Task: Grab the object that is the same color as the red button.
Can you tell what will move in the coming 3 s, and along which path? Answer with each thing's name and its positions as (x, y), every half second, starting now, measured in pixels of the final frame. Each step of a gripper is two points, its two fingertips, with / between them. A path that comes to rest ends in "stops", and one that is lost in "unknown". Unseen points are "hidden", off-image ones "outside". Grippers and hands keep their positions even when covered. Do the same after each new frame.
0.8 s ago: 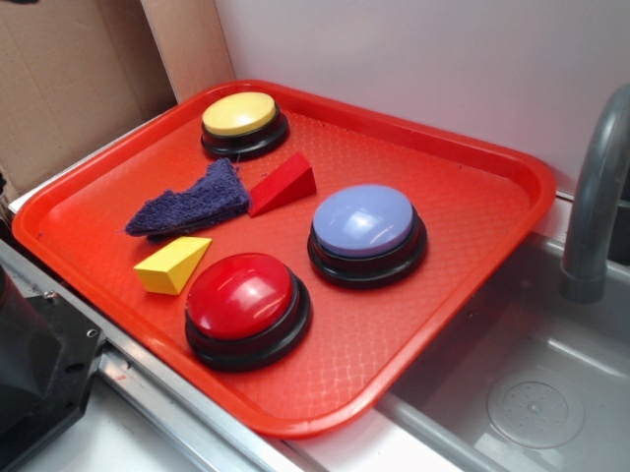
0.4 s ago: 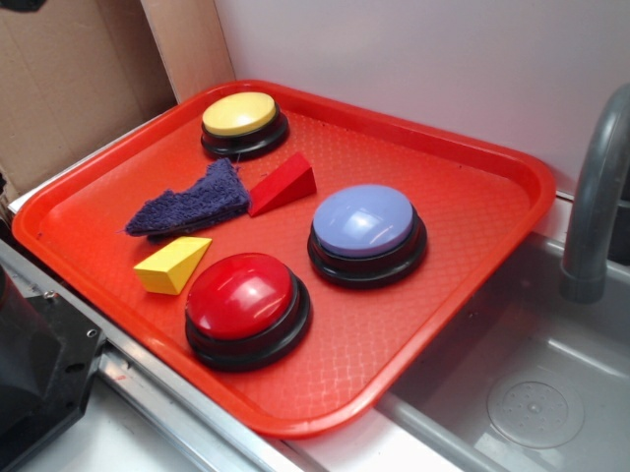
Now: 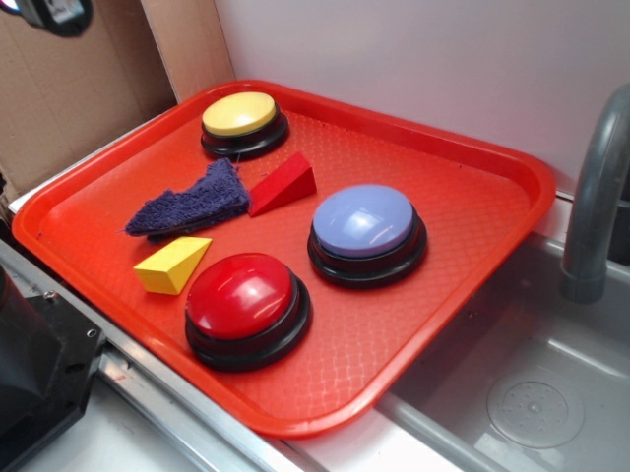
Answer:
red wedge block: (285, 186) (285, 186) (285, 186) (285, 186) (285, 186) (275, 185) (245, 141)
dark blue cloth: (192, 206) (192, 206) (192, 206) (192, 206) (192, 206) (186, 208) (178, 209)
robot's right gripper: (31, 13)/(75, 27) (97, 60)/(145, 78) (153, 112)/(201, 134) (212, 150)/(256, 178) (250, 182)/(291, 209) (265, 185)/(297, 206) (239, 151)/(273, 165)

